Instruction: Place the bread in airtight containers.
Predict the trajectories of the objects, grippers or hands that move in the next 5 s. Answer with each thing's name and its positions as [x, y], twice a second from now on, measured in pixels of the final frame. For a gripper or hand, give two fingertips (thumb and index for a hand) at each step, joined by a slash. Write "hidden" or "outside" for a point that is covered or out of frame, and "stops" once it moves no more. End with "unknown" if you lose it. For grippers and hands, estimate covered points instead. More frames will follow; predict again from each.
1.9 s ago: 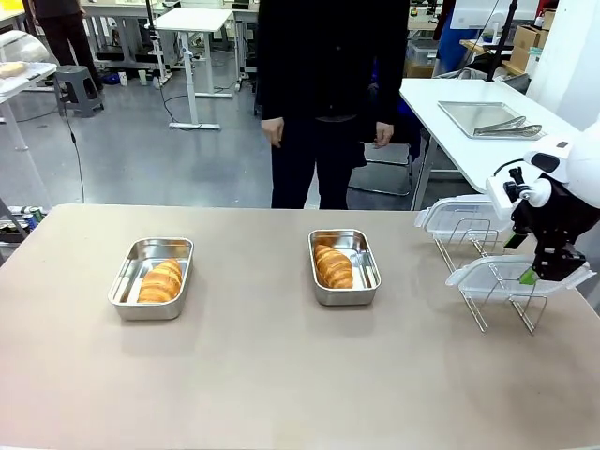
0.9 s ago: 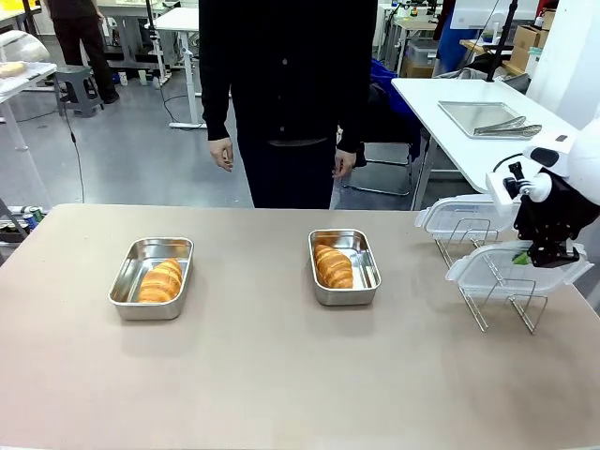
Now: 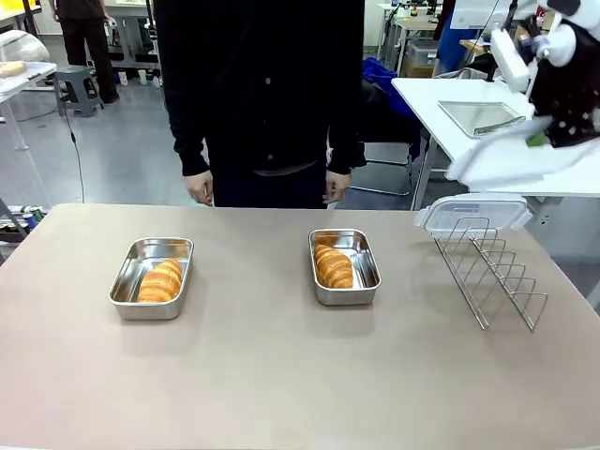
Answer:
clear plastic lid: [527, 152] [405, 115] [381, 128] [361, 138] [361, 138] [361, 137] [356, 132] [318, 150] [235, 207] [152, 264] [157, 265]
human hand on the left: [210, 197]/[210, 205] [238, 206]/[232, 213] [229, 203]/[227, 210] [235, 192]/[236, 201] [298, 157]/[305, 166] [337, 134]/[347, 144] [327, 131]/[337, 141] [287, 150]/[291, 161] [204, 200]/[195, 214] [122, 251]/[98, 266] [129, 253]/[107, 266]
human hand on the right: [328, 196]/[327, 202] [330, 199]/[328, 206] [335, 200]/[333, 207] [346, 194]/[345, 201] [382, 153]/[382, 162] [404, 129]/[406, 139] [396, 124]/[390, 136] [356, 141]/[348, 157] [272, 194]/[275, 214] [188, 247]/[202, 272] [194, 252]/[204, 271]
robot's right gripper: [531, 145]/[533, 151] [422, 104]/[423, 111] [372, 131]/[373, 137] [375, 131]/[376, 137] [375, 131]/[376, 137] [375, 131]/[376, 136] [373, 113]/[381, 149] [415, 87]/[418, 135] [527, 116]/[518, 147] outside/[594, 167] outside/[593, 157]

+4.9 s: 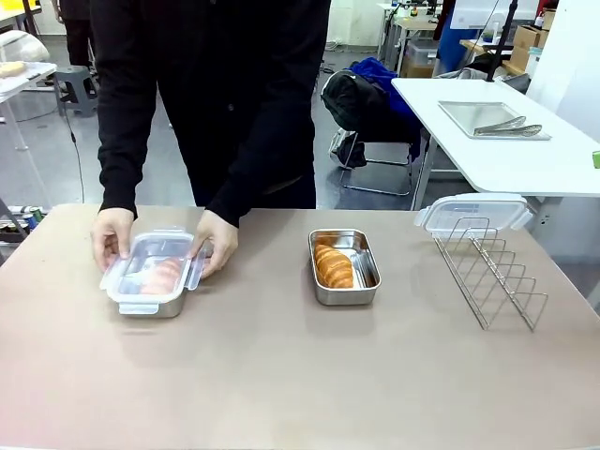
clear plastic lid: [154, 268] [170, 252] stops
clear plastic lid: [474, 215] [474, 215] [474, 215] [474, 215] [474, 215] [474, 215] [474, 215] [474, 215] [474, 213] [474, 209] [505, 147]
stainless steel container: [153, 277] [170, 260] stops
golden croissant: [161, 280] [178, 263] stops
human hand on the left: [125, 256]/[103, 270] [145, 239]/[125, 248] [145, 240]/[131, 250] [159, 232]/[148, 243] [182, 217]/[172, 229] [172, 219]/[175, 225] [167, 221]/[176, 224] [175, 209]/[175, 215] [193, 203]/[188, 211] [209, 205]/[203, 214] [216, 204]/[210, 213]
human hand on the right: [191, 255]/[202, 276] [204, 240]/[212, 254] [204, 241]/[209, 257] [189, 248]/[191, 265] [165, 258]/[164, 277] [156, 265]/[160, 288] [152, 268]/[155, 290] [257, 219]/[257, 231] [327, 188]/[328, 196] [327, 192]/[325, 200] [327, 193]/[325, 200]
robot's right gripper: outside/[595, 159] outside/[596, 162] outside/[595, 163] [598, 145]/[585, 165] [500, 154]/[504, 196] [475, 164]/[488, 204] [477, 185]/[488, 219] [477, 200]/[480, 210] [476, 200]/[478, 208] [476, 201]/[478, 206] [512, 141]/[513, 148]

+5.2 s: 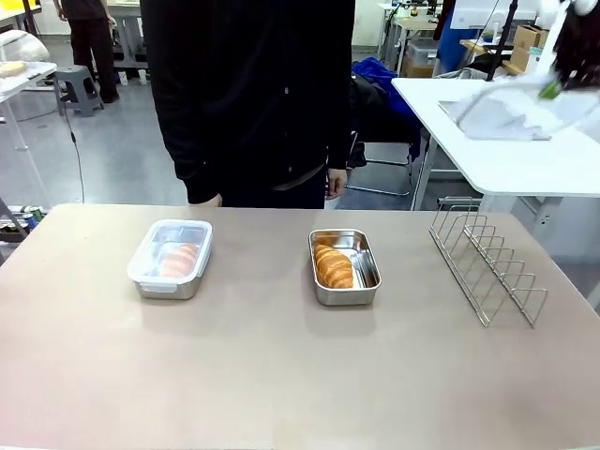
clear plastic lid: [525, 109] [469, 95] [414, 136] [410, 148] [410, 147] [410, 147] [403, 146] [379, 192] [355, 237] [345, 258] [345, 257]
human hand on the left: [221, 203]/[216, 213] [234, 203]/[228, 214] [252, 199]/[244, 207] [306, 181]/[302, 190] [375, 156]/[386, 173] [376, 155]/[386, 168] [368, 154]/[376, 176] [347, 194]/[344, 216] [325, 233]/[312, 257] [317, 252]/[299, 276] [318, 254]/[306, 282]
human hand on the right: [331, 192]/[329, 199] [338, 194]/[336, 201] [345, 184]/[342, 194] [377, 155]/[371, 169] [439, 121]/[427, 131] [439, 121]/[427, 131] [435, 123]/[422, 132] [409, 173]/[409, 185] [383, 223]/[396, 238] [372, 247]/[390, 262] [366, 244]/[378, 257]
robot's right gripper: [539, 94]/[541, 101] [482, 72]/[484, 82] [427, 135]/[431, 144] [426, 136]/[430, 144] [426, 136]/[430, 144] [427, 136]/[430, 144] [428, 109]/[446, 154] [528, 75]/[533, 122] outside outside outside

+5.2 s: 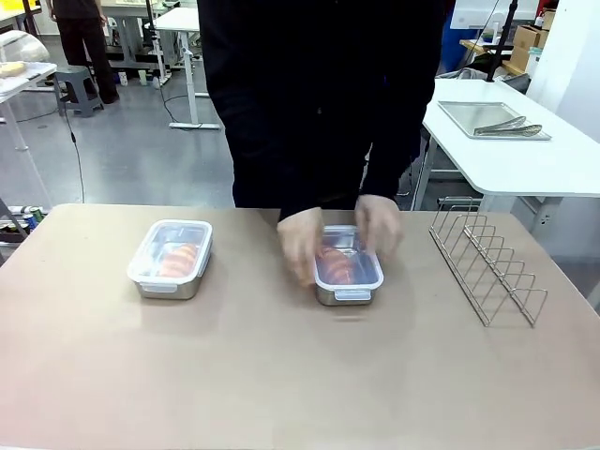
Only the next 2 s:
human hand on the left: [319, 254]/[308, 284] [339, 262]/[332, 293] [283, 240]/[278, 261] [193, 201]/[188, 208] [212, 203]/[206, 212]
human hand on the right: [364, 243]/[373, 255] [359, 241]/[356, 245] [349, 220]/[343, 222] [335, 192]/[335, 200] [330, 196]/[330, 203]

